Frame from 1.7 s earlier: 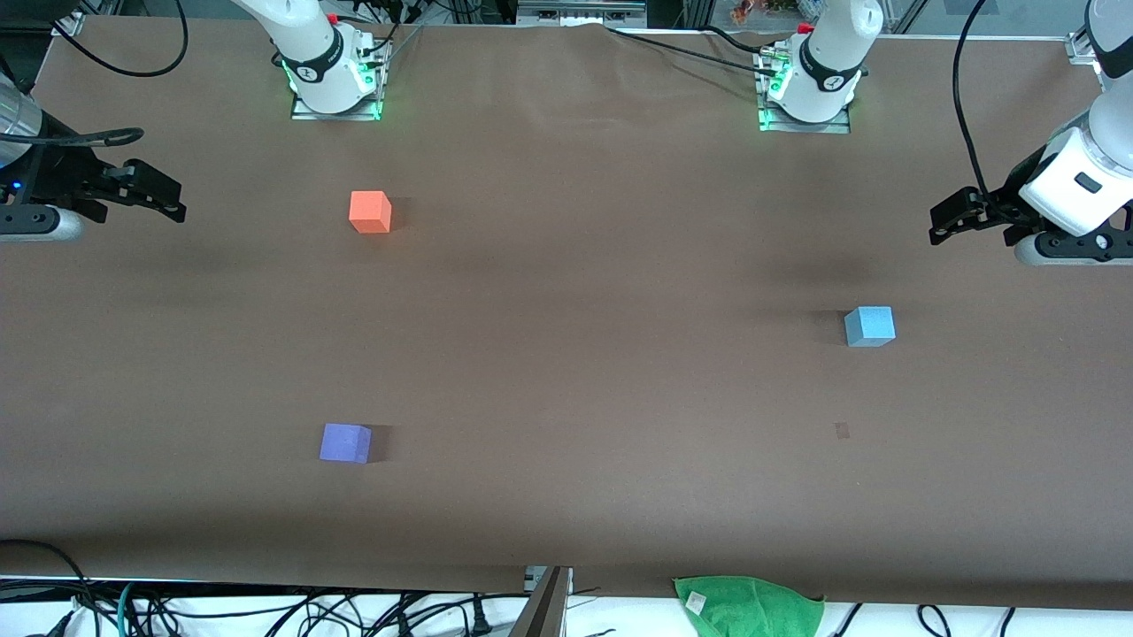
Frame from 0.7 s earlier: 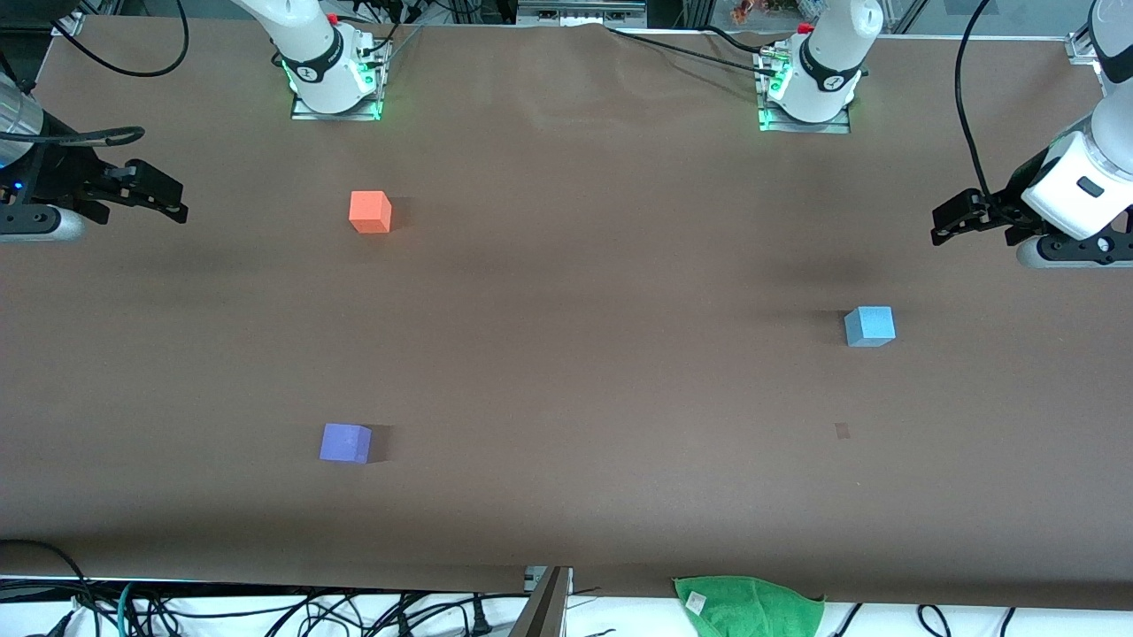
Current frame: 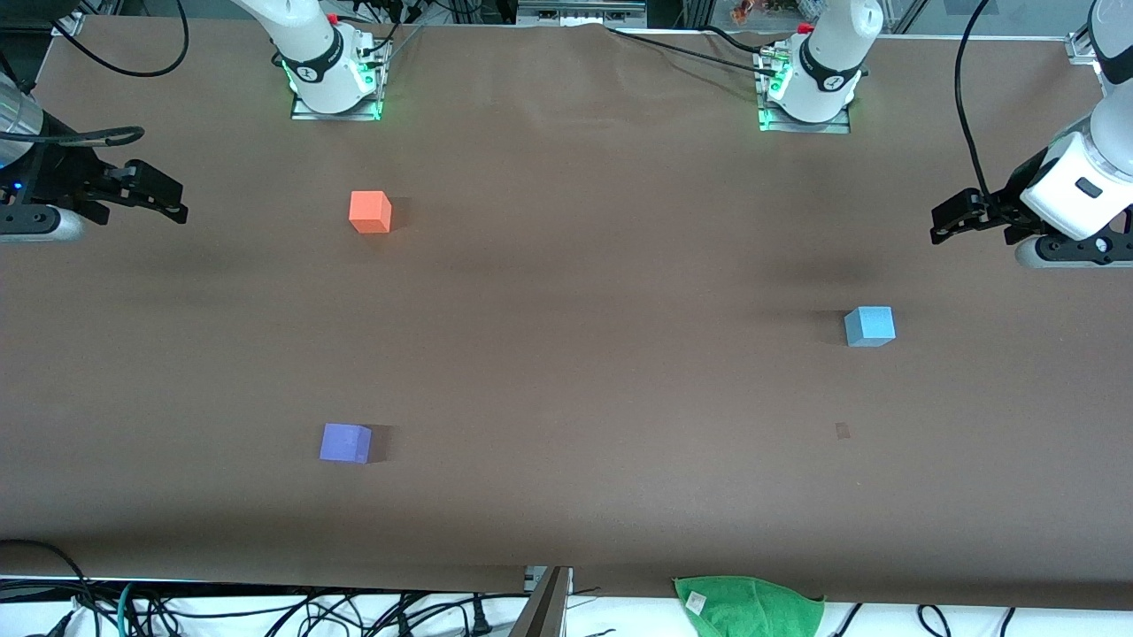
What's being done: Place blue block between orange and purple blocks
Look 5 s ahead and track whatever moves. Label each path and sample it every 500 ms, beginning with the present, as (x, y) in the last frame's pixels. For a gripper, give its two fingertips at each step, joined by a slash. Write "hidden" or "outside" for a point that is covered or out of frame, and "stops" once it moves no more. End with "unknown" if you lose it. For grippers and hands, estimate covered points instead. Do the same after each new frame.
robot's left gripper: (936, 237)/(1004, 236) (935, 235)/(1003, 234) (934, 232)/(1001, 231) (943, 249)/(1005, 249) (902, 315)/(956, 315) (865, 327)/(914, 329) (851, 332)/(887, 333) (849, 331)/(878, 334) (736, 303)/(769, 310) (598, 301)/(627, 306) (588, 319)/(632, 327)
robot's right gripper: (111, 218)/(182, 217) (119, 219)/(189, 217) (118, 221)/(188, 219) (116, 222)/(186, 221) (113, 224)/(183, 222) (110, 224)/(179, 224) (108, 225)/(177, 224) (107, 225)/(177, 224) (106, 225)/(176, 225) (100, 230)/(171, 230) (123, 245)/(189, 245)

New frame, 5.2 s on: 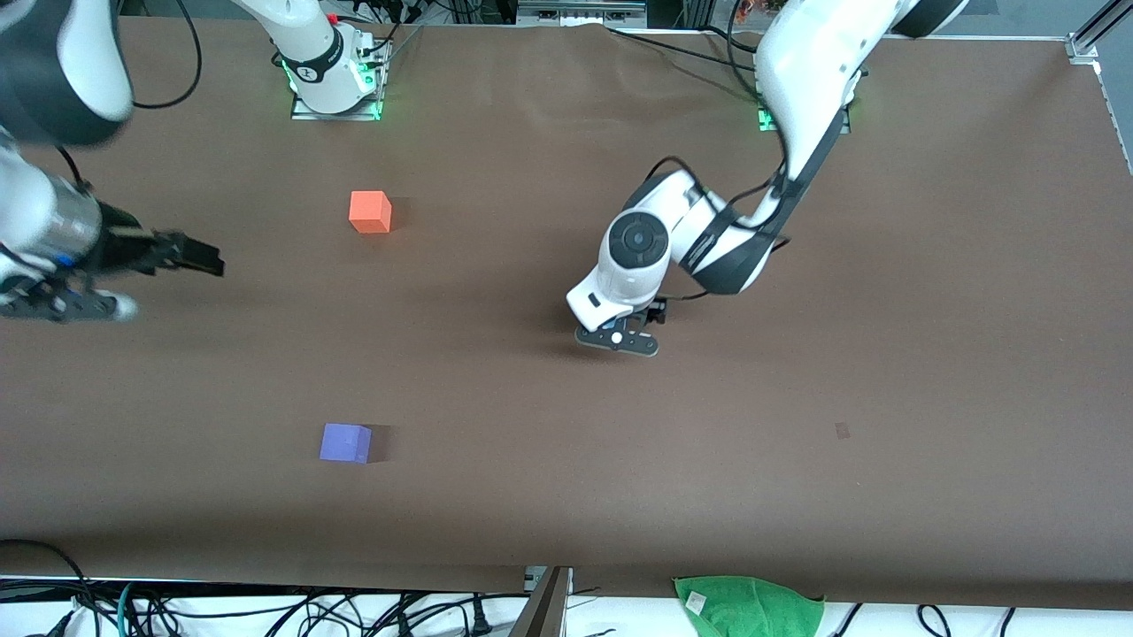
light blue block: hidden (609, 317) (609, 317) (609, 317) (609, 317) (609, 317) (605, 318) (583, 330) (461, 316) (361, 302) (363, 293)
robot's left gripper: (597, 308)/(645, 316) (753, 273)/(820, 266) (899, 260)/(971, 252) (933, 222)/(1005, 222) (927, 216)/(998, 217) stops
robot's right gripper: (158, 269)/(219, 270) (220, 284)/(278, 281) (414, 297)/(466, 310) (555, 314)/(597, 335) (595, 305)/(639, 321) (585, 309)/(630, 322) (584, 312)/(622, 322) (570, 331)/(597, 336) (439, 342)/(469, 344) (344, 295)/(372, 296) (347, 293)/(375, 294)

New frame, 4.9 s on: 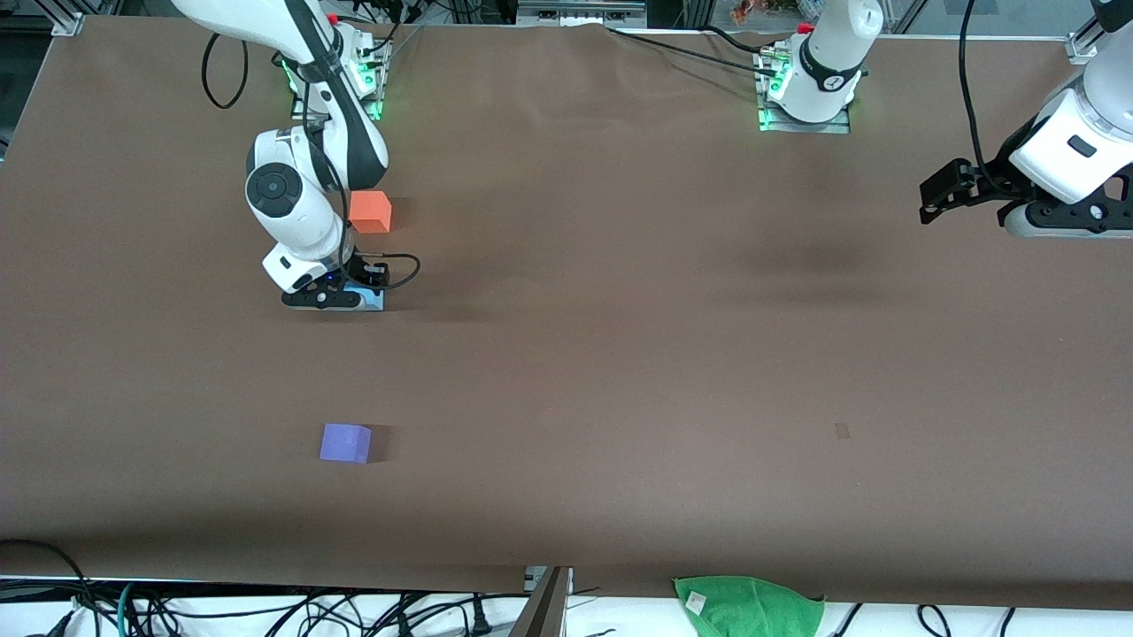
robot's right gripper: (347, 291)/(375, 292) (349, 299)/(376, 301) (345, 303)/(382, 307) (327, 304)/(375, 309) (244, 265)/(300, 270) (181, 215)/(244, 217) (158, 218)/(224, 218) stops

